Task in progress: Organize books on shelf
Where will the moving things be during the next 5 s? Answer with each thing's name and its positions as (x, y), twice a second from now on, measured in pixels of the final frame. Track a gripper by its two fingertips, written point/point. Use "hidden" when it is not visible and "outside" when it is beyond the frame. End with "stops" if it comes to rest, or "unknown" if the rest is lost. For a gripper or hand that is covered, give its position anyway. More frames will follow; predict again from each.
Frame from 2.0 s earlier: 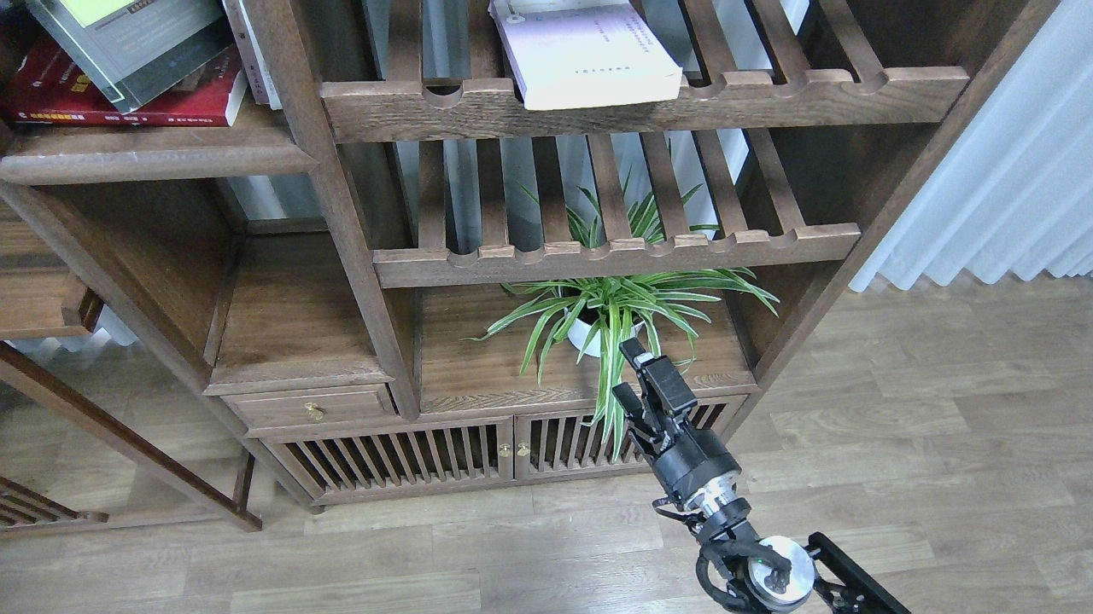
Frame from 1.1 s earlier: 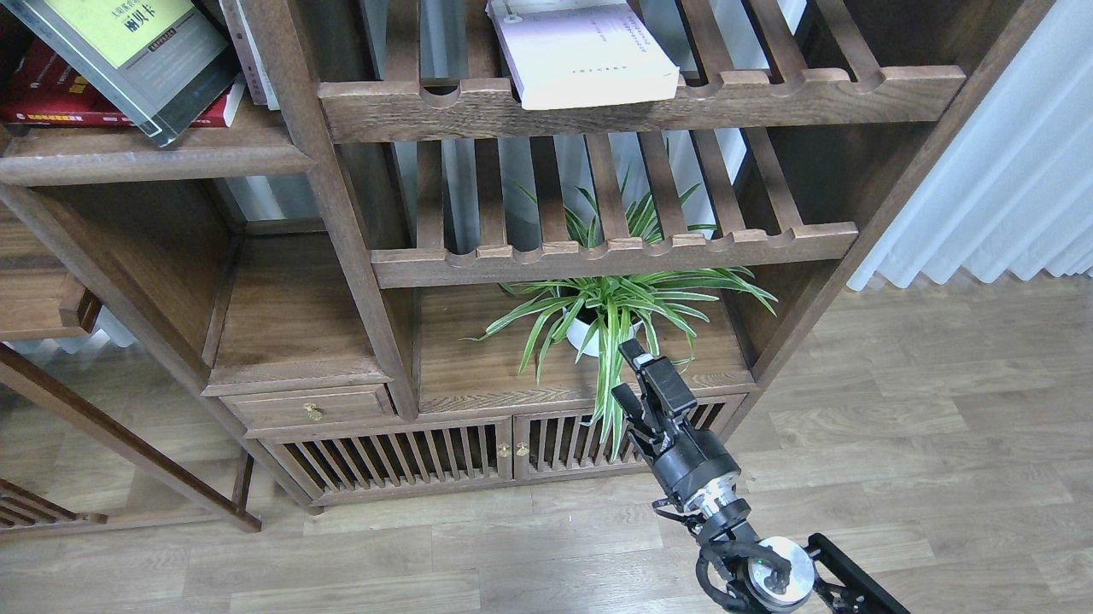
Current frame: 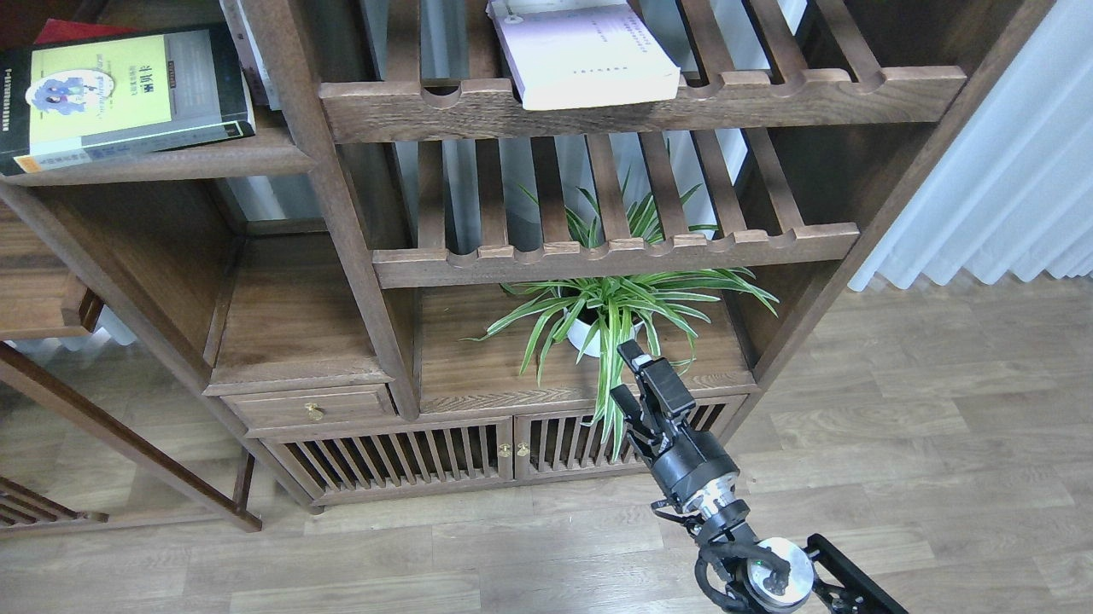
pale lavender book: (579, 41) (580, 41) (580, 41) (581, 41) (581, 41) (581, 41) (581, 40) (581, 36) (582, 32) (586, 53) (560, 134)
robot's left gripper: outside outside outside outside/(170, 56) (111, 152)/(213, 191) (218, 209)/(306, 245) (239, 228)/(324, 264) (247, 235)/(331, 272) (258, 246)/(340, 283) (343, 256)/(418, 290) (364, 238)/(439, 275)
robot's right gripper: (651, 352)/(588, 380) (658, 332)/(593, 360) (652, 293)/(582, 323) (647, 233)/(571, 266) (632, 158)/(553, 194) (639, 97)/(560, 130) (635, 70)/(562, 103) (619, 60)/(577, 79) (598, 62)/(594, 63) (625, 75)/(621, 76) (588, 217)/(584, 219)

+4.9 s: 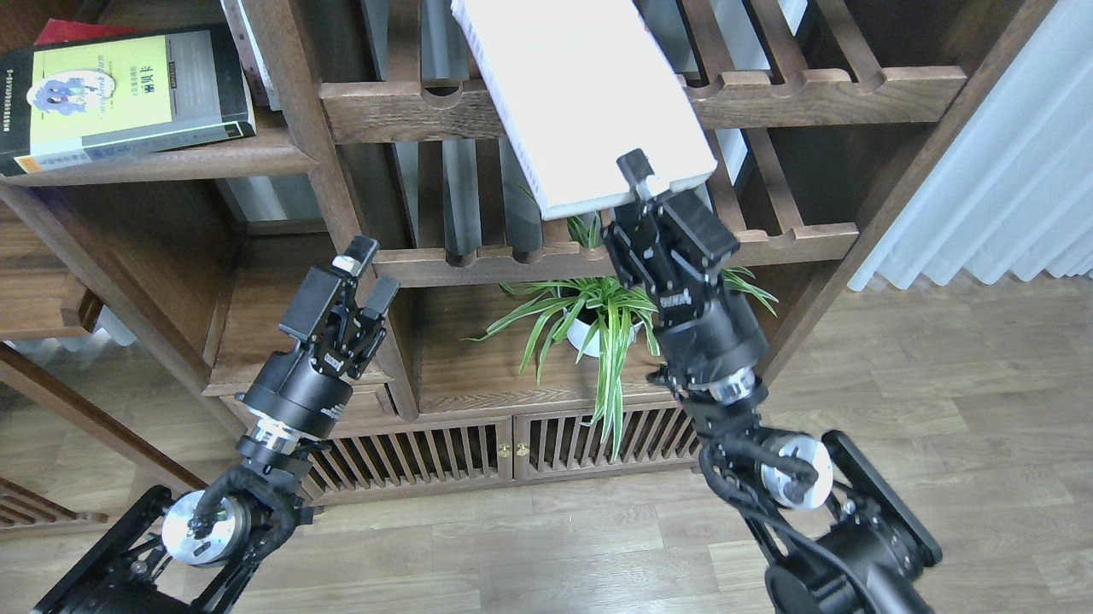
pale lavender book: (581, 92) (535, 203) (525, 263) (510, 324) (468, 375) (469, 380) (475, 388) (473, 382) (470, 376) (458, 382) (373, 367)
robot's left gripper: (358, 237)/(434, 273) (372, 253)/(438, 300) (363, 283)/(425, 333) (396, 317)/(455, 367) (430, 367)/(487, 414) (438, 367)/(493, 411) (447, 367)/(488, 400) (471, 370)/(475, 373) (468, 374)/(472, 377) (458, 380)/(460, 382) (373, 368)/(373, 368)
robot's right gripper: (611, 171)/(607, 172) (556, 281)/(553, 283) (547, 325)/(543, 328) (541, 367)/(537, 369) (508, 403)/(504, 406) (511, 409)/(507, 413) (516, 414)/(512, 418) (513, 414)/(508, 419) (528, 402)/(496, 432) (552, 389)/(493, 441) (610, 350)/(547, 390)

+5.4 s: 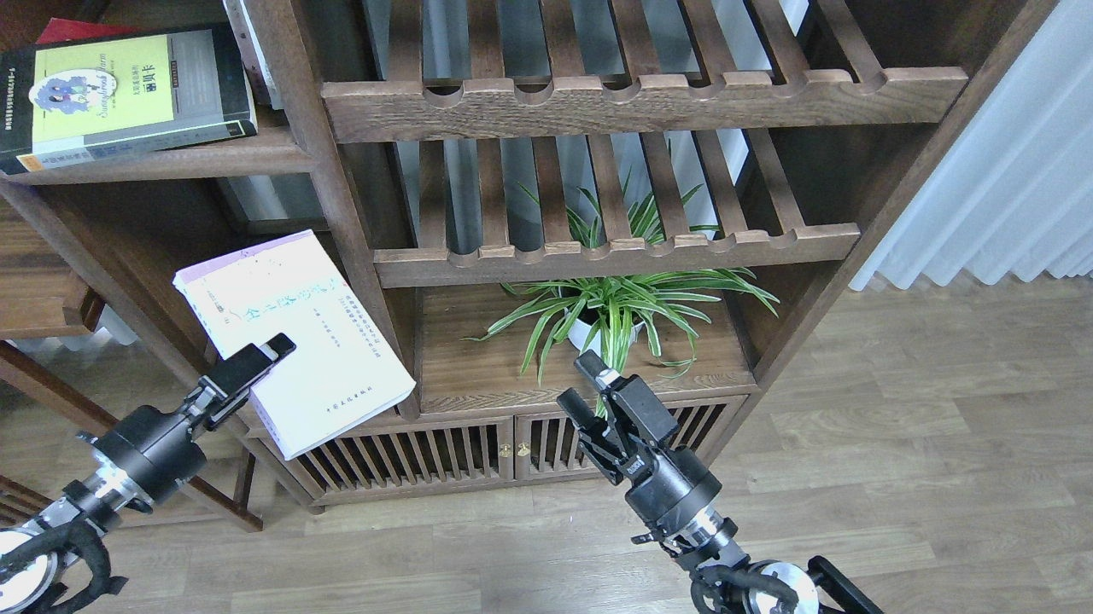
green and black book: (123, 97) (123, 97) (125, 96) (131, 89) (131, 87) (130, 86) (115, 89) (100, 92) (88, 96) (69, 104) (73, 104)
pale lavender book: (294, 343) (284, 271) (284, 178) (222, 93) (161, 81) (110, 71) (96, 65) (83, 56) (66, 38) (43, 27) (74, 90)
robot's left gripper: (299, 340)/(300, 340) (294, 247)/(295, 248) (285, 144)/(286, 144) (212, 42)/(214, 43) outside (77, 40)/(82, 42) (23, 21)/(28, 23) (14, 12)/(19, 13) outside outside outside/(13, 29)

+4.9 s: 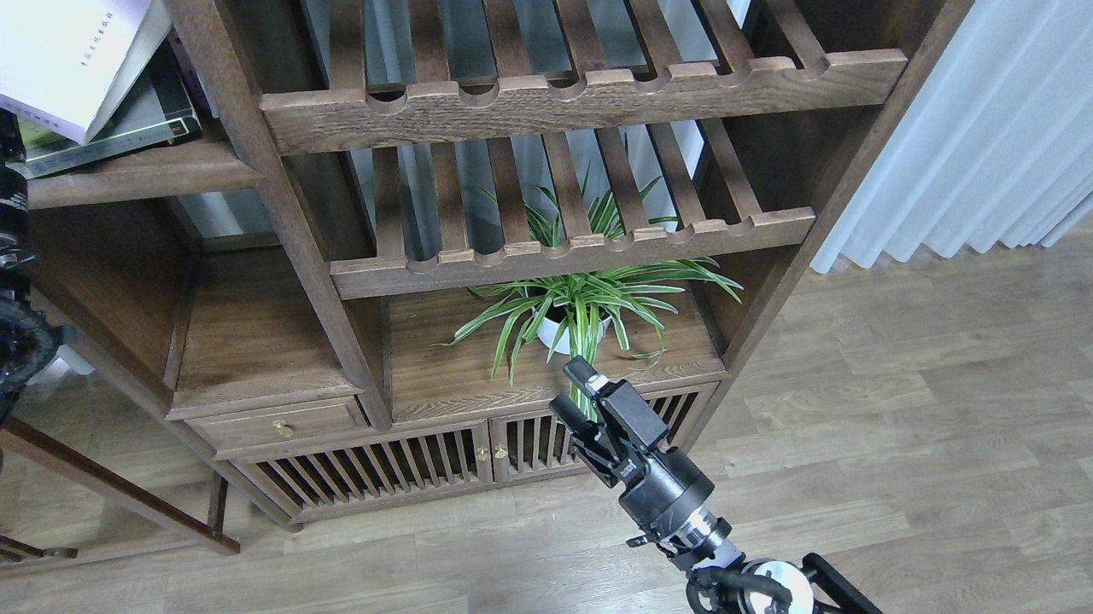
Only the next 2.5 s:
green and black book: (65, 106) (103, 99) (140, 91) (131, 97) (123, 103) (121, 104)
pale lavender book: (44, 32) (184, 299) (379, 612) hidden hidden hidden
robot's left gripper: outside/(3, 14) outside/(22, 57) outside/(95, 47) outside (170, 16)/(266, 46) (321, 162)/(398, 195)

